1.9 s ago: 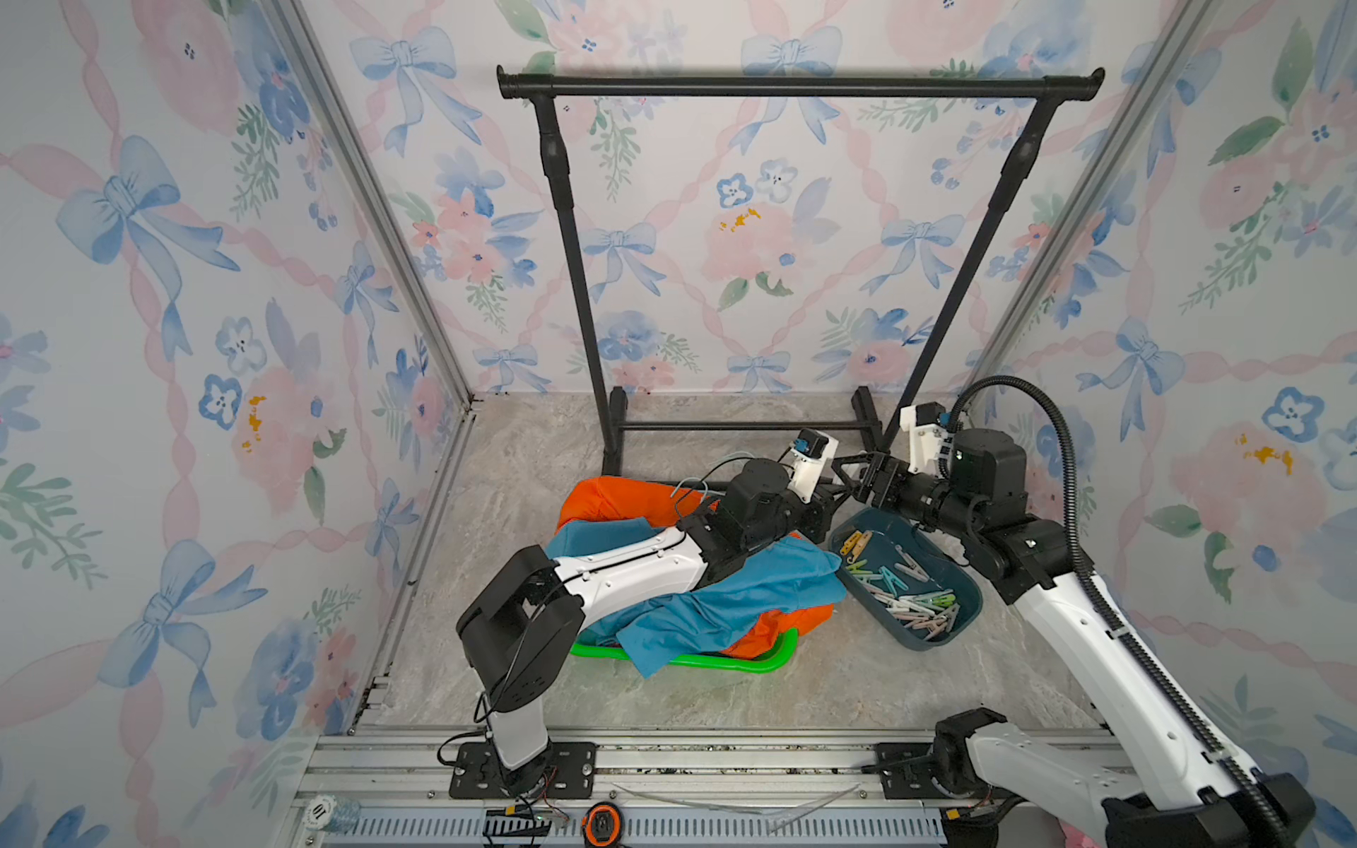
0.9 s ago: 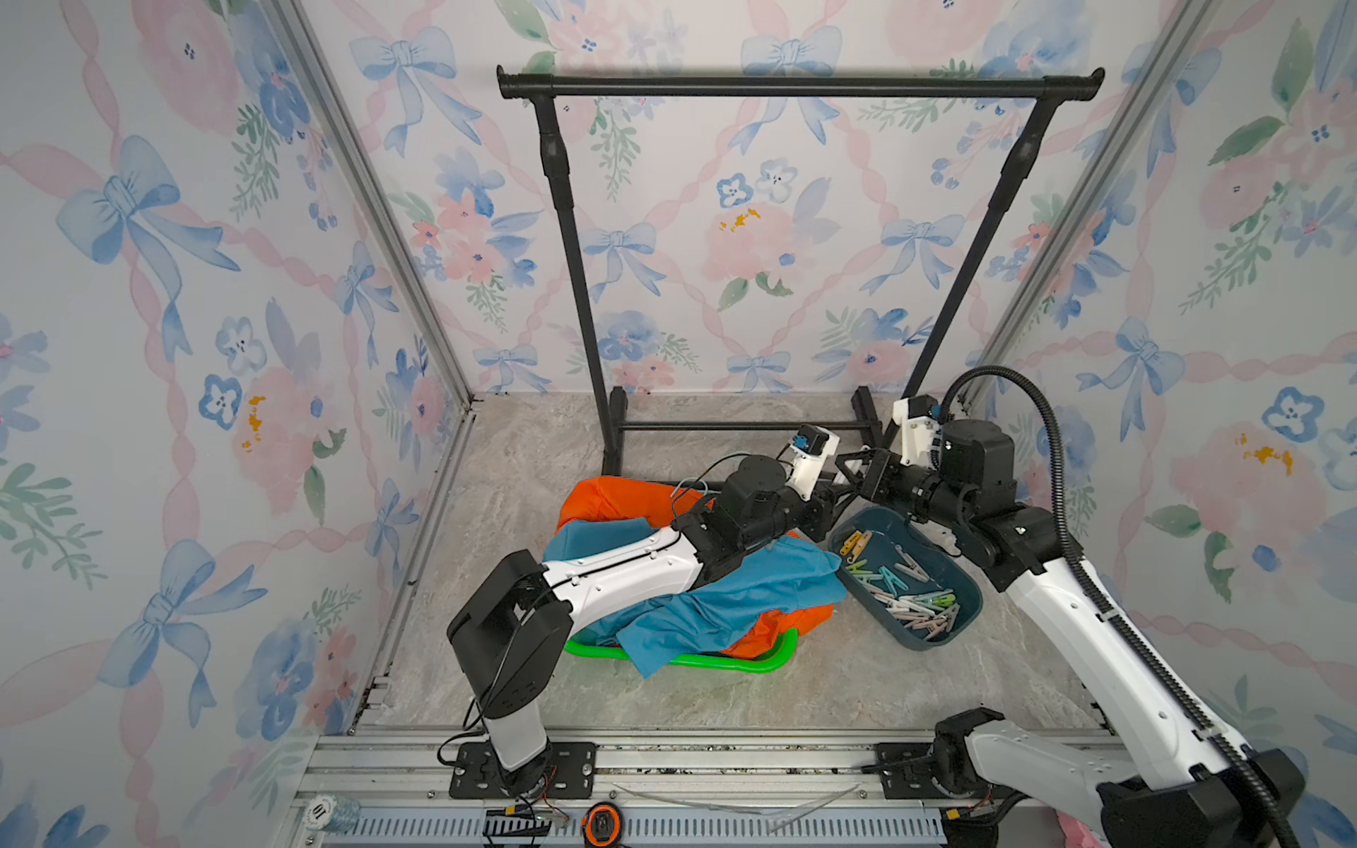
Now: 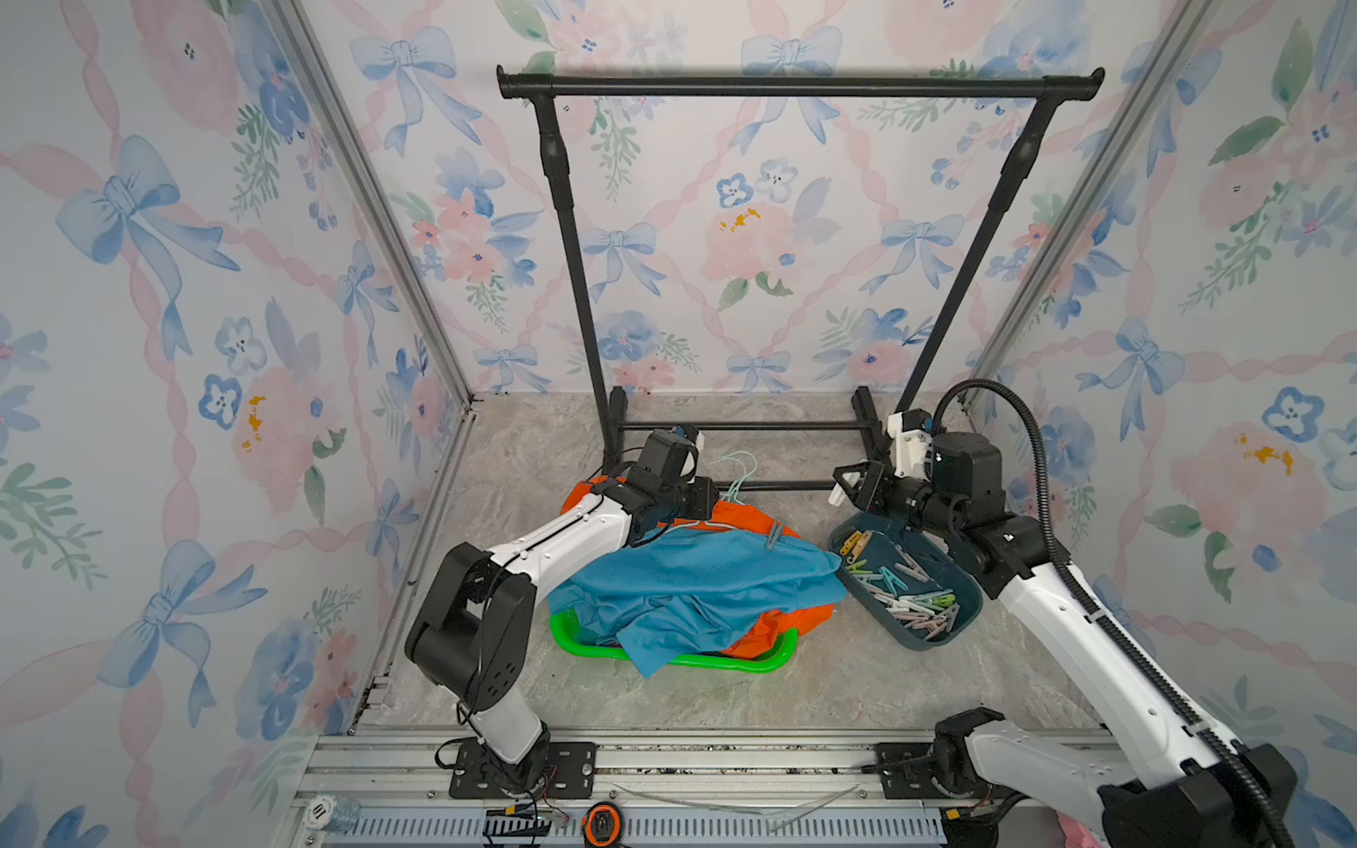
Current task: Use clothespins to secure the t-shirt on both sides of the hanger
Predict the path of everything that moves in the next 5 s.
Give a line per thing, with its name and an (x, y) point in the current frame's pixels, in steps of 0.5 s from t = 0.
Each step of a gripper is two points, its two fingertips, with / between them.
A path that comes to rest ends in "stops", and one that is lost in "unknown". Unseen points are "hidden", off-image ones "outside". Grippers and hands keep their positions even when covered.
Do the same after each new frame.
blue t-shirt: (689, 589) (689, 589) (689, 589) (689, 589) (689, 583) (690, 555) (682, 485) (675, 524) (674, 576) stops
mint wire hanger: (698, 532) (698, 532) (698, 532) (698, 528) (701, 504) (699, 444) (660, 323) (656, 419) (672, 528) (676, 536) (678, 541)
white clothespin: (844, 490) (842, 494) (842, 494) (842, 494) (843, 492) (851, 479) (865, 462) (864, 471) (856, 482) stops
grey-green clothespin: (774, 532) (774, 532) (774, 532) (774, 532) (778, 522) (780, 467) (764, 331) (743, 406) (739, 507) (743, 516) (746, 522)
robot's left gripper: (705, 496)/(719, 497) (707, 494)/(720, 494) (693, 484)/(710, 485) (704, 503)/(716, 503) (722, 487)/(724, 487) (720, 414)/(722, 414) (679, 243)/(683, 243) (661, 428)/(664, 427) (671, 506)/(674, 505) (670, 524)/(685, 524) (670, 530)/(690, 531)
robot's right gripper: (835, 473)/(846, 476) (835, 476)/(845, 479) (834, 475)/(845, 478) (834, 475)/(845, 478) (834, 475)/(845, 478) (841, 467)/(852, 470) (867, 436)/(877, 438) (859, 451)/(869, 454) (845, 468)/(855, 471) stops

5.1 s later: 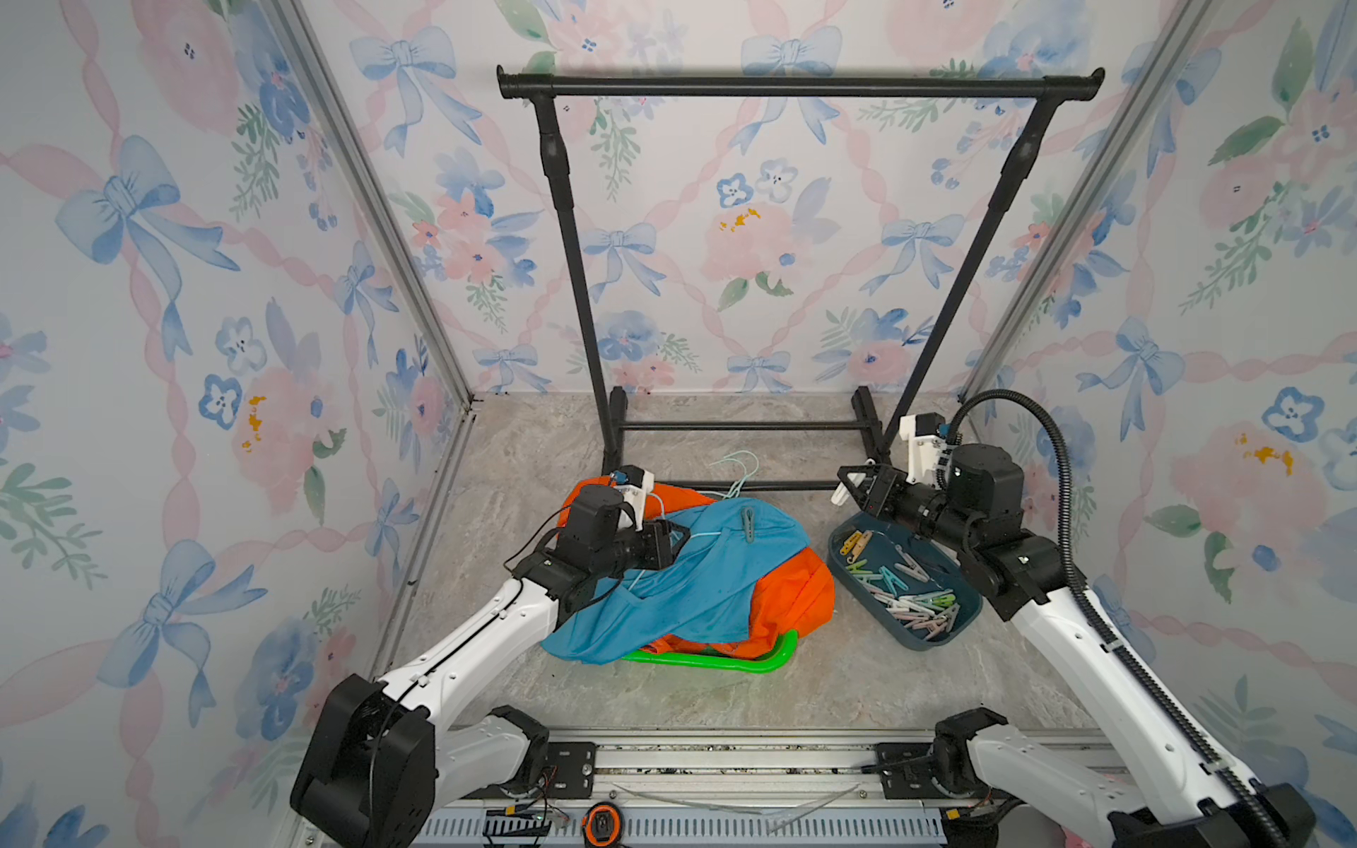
blue t-shirt: (674, 581) (674, 581) (674, 579) (683, 538) (664, 454) (664, 498) stops
mint wire hanger: (678, 541) (678, 541) (681, 528) (659, 458) (628, 352) (653, 435) (655, 433) stops
white clothespin: (846, 490) (846, 490) (846, 490) (850, 477) (840, 441) (784, 424) (730, 436) (698, 447) (681, 458) stops
grey-green clothespin: (746, 522) (746, 522) (757, 517) (727, 409) (666, 246) (657, 331) (650, 332) (646, 330) stops
robot's left gripper: (668, 534)/(688, 534) (677, 539)/(694, 538) (691, 515)/(694, 515) (666, 419)/(668, 419) (611, 301)/(614, 300) (632, 371)/(634, 369) (627, 370)/(629, 368) stops
robot's right gripper: (840, 471)/(849, 474) (838, 472)/(848, 475) (838, 473)/(848, 476) (842, 458)/(852, 461) (829, 425)/(838, 427) (773, 412)/(781, 412) (710, 428)/(717, 428) (685, 434)/(690, 434) (673, 448)/(678, 447) stops

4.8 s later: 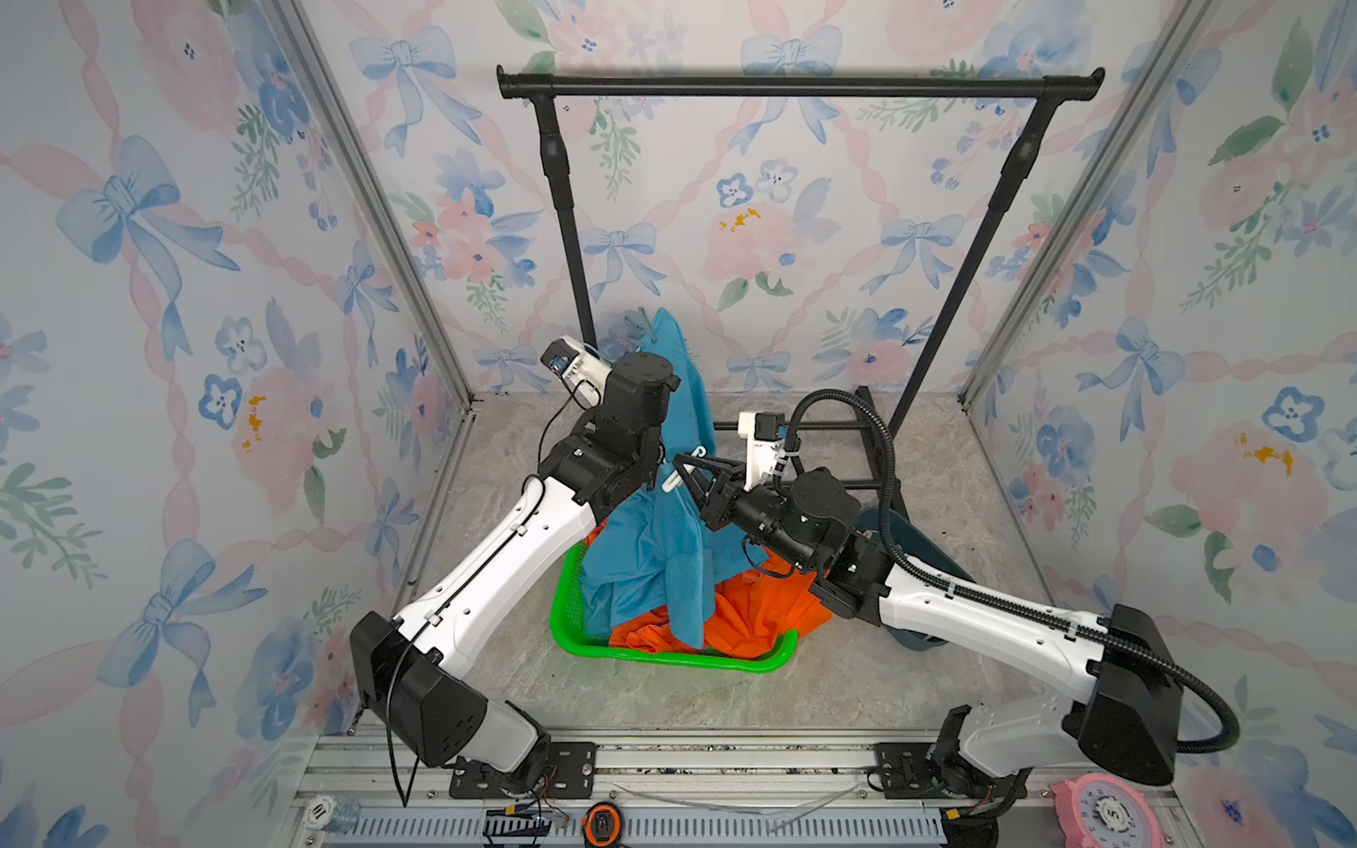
mint wire hanger: (655, 424) (653, 422) (650, 419) (649, 418) (647, 418) (647, 418) (646, 418) (640, 418) (631, 409) (637, 395) (673, 368)
white clothespin: (683, 469) (679, 457) (675, 446) (676, 437) (684, 445) (674, 454) (662, 461) (646, 468) (608, 482) (566, 502) (576, 458)
grey-green clothespin: (640, 324) (639, 322) (637, 319) (636, 318) (633, 316) (632, 316) (630, 317) (629, 324) (670, 331) (721, 337) (770, 327)
robot's left gripper: (620, 363)/(622, 361) (619, 356)/(620, 354) (617, 359)/(619, 357) (616, 359)/(618, 357) (612, 359)/(613, 356) (612, 359)/(613, 356) (611, 362)/(612, 360) (601, 359)/(602, 357) (618, 362)/(621, 361) (643, 368)/(646, 369) (682, 331)/(684, 332)
robot's right gripper: (677, 459)/(682, 457) (680, 449)/(686, 448) (661, 436)/(667, 434) (666, 425)/(672, 423) (680, 433)/(685, 431) (667, 446)/(673, 443) (649, 455)/(661, 450) (667, 476)/(695, 452) (762, 387)/(778, 358) (770, 352)/(770, 319) (781, 365)/(776, 346)

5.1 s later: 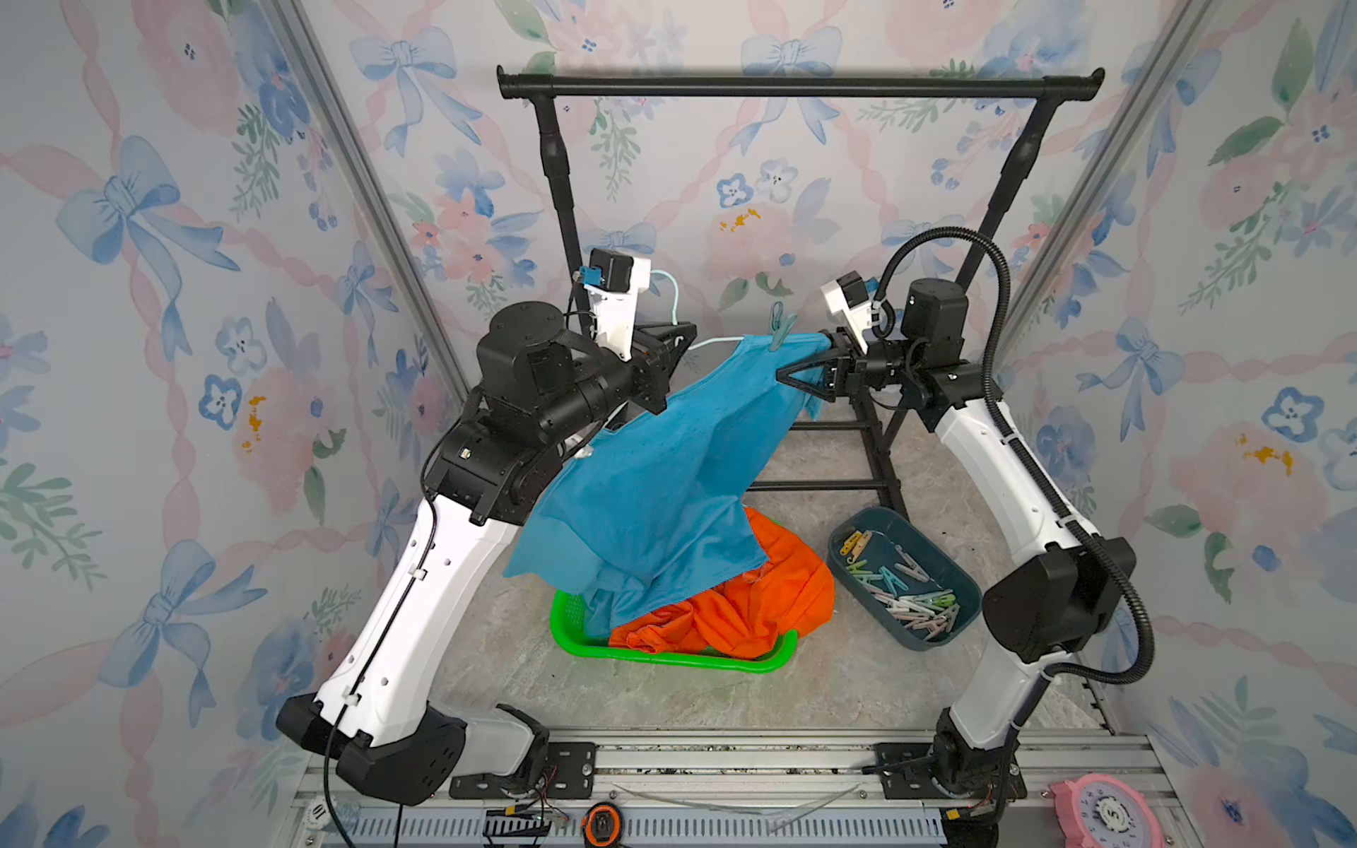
blue t-shirt: (659, 485) (672, 477) (687, 473) (717, 448) (795, 355) (857, 329) (888, 333) (888, 322) (850, 330) (823, 336) (829, 339)
mint wire hanger: (683, 360) (687, 354) (696, 344) (728, 294) (825, 148) (892, 130) (931, 152) (934, 148) (885, 164) (853, 172) (855, 172)
white clothespin: (581, 447) (587, 430) hidden hidden (678, 160) (759, 136) (831, 158) (842, 149) (800, 163) (775, 160) (784, 155)
grey-green clothespin: (778, 324) (793, 339) (802, 340) (840, 313) (973, 218) (1029, 207) (1032, 221) (1022, 217) (973, 229) (928, 253) (920, 254)
robot's left gripper: (691, 329)/(694, 330) (696, 327)/(700, 328) (660, 303)/(718, 322) (531, 278)/(610, 311) (575, 380)/(639, 403) (578, 427)/(636, 442) (583, 439)/(639, 452) (587, 440)/(643, 452) (589, 440)/(645, 452) (596, 441)/(650, 451) (624, 450)/(677, 459)
robot's right gripper: (779, 373)/(775, 361) (795, 386)/(795, 386) (800, 391)/(799, 390) (826, 373)/(827, 373) (942, 274)/(943, 273) (1017, 246)/(1018, 245) (1005, 270)/(1006, 270) (1006, 255)/(1007, 255) (941, 262)/(942, 262) (886, 300)/(910, 299) (918, 339)/(962, 334)

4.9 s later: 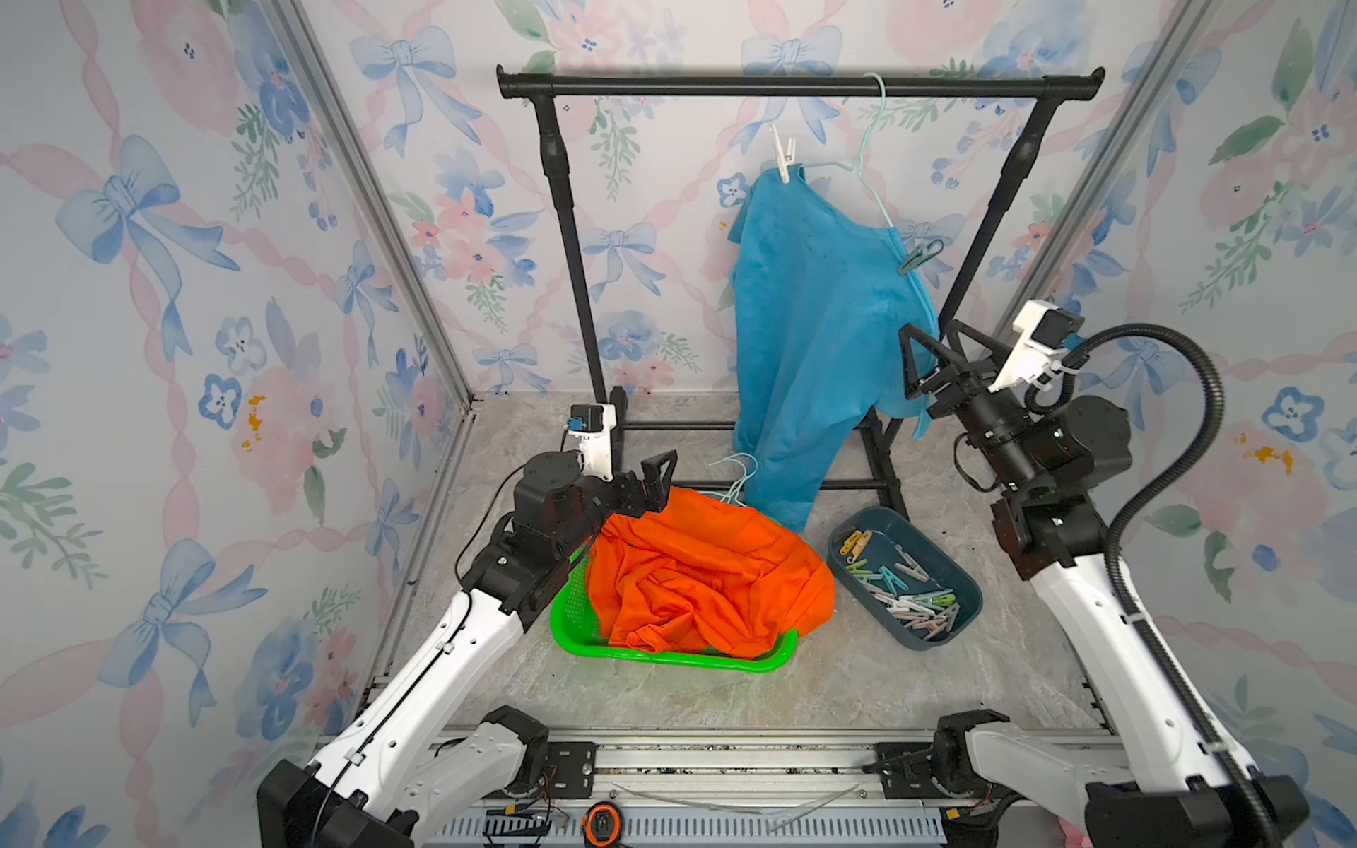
peach clothespin: (859, 547) (859, 547) (859, 547) (859, 547) (859, 547) (859, 547) (859, 547) (861, 544) (863, 517) (836, 493) (806, 495)
robot's left gripper: (623, 448)/(676, 456) (626, 471)/(680, 479) (629, 516)/(680, 524) (629, 519)/(681, 527) (629, 519)/(681, 527) (629, 519)/(681, 527) (628, 518)/(680, 526) (628, 519)/(680, 526) (651, 480)/(702, 499) (737, 469)/(758, 526) (777, 451)/(781, 501)
robot's right gripper: (908, 329)/(951, 325) (880, 469)/(910, 482) (882, 541)/(903, 554) (876, 554)/(903, 570) (863, 553)/(888, 566) (868, 537)/(891, 551) (863, 541)/(876, 550) (867, 542)/(872, 546) (880, 510)/(884, 513) (841, 479)/(843, 480) (805, 496)/(806, 496)

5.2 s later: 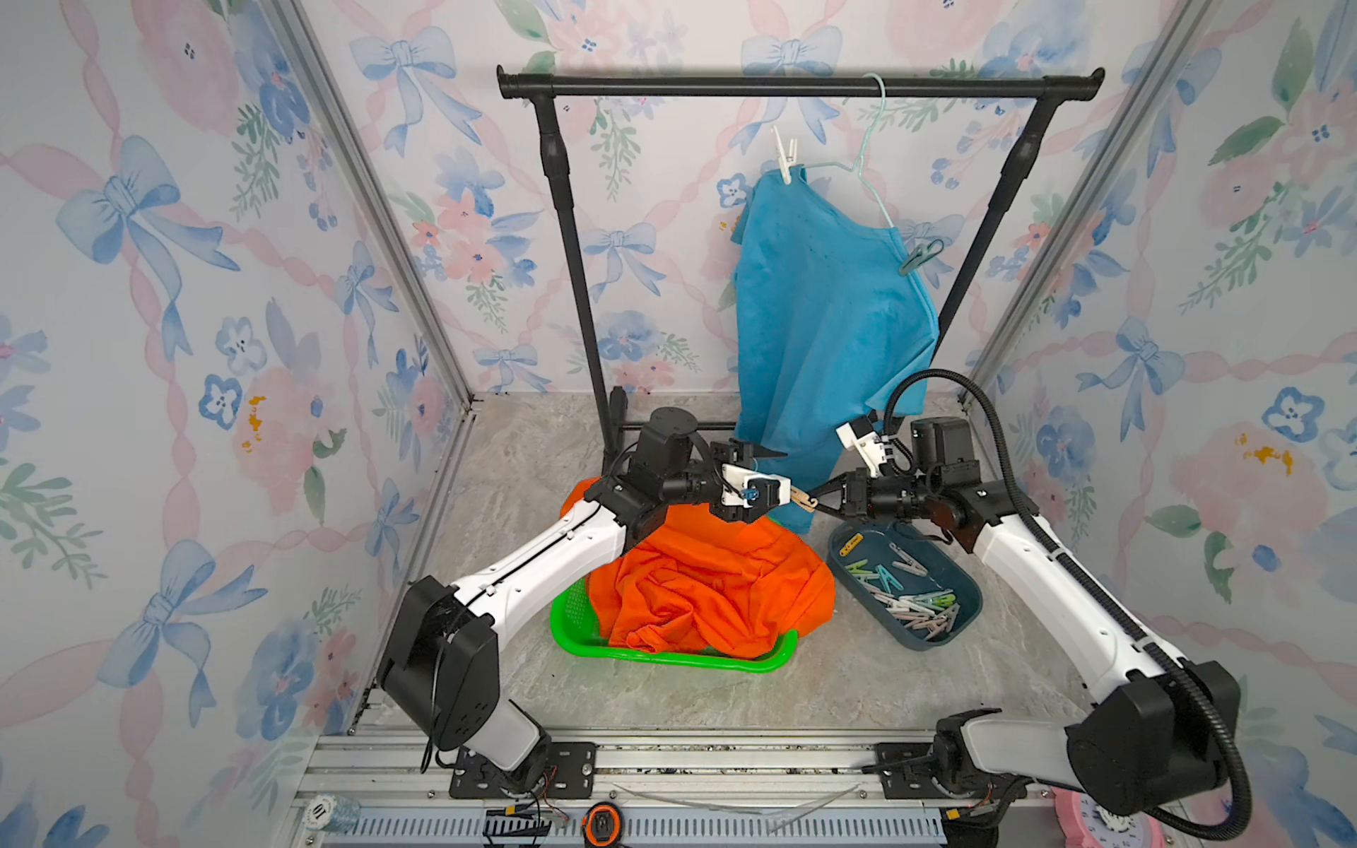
peach clothespin: (801, 500) (795, 501) (791, 502) (791, 502) (789, 498) (755, 496) (751, 477) (729, 454) (729, 449) stops
robot's left gripper: (784, 457)/(782, 501) (781, 480)/(776, 517) (782, 486)/(779, 507) (782, 491)/(780, 505) (777, 500)/(776, 508) (745, 503)/(746, 512) (743, 492)/(749, 498) (720, 468)/(727, 473) stops
robot's right gripper: (802, 500)/(802, 500) (798, 501)/(798, 501) (795, 503)/(795, 503) (794, 503)/(795, 503) (791, 497)/(799, 498) (809, 484)/(831, 482) (758, 481)/(790, 473) (741, 456)/(773, 461) (715, 438)/(746, 443) (711, 427)/(732, 431) (718, 426)/(728, 428)

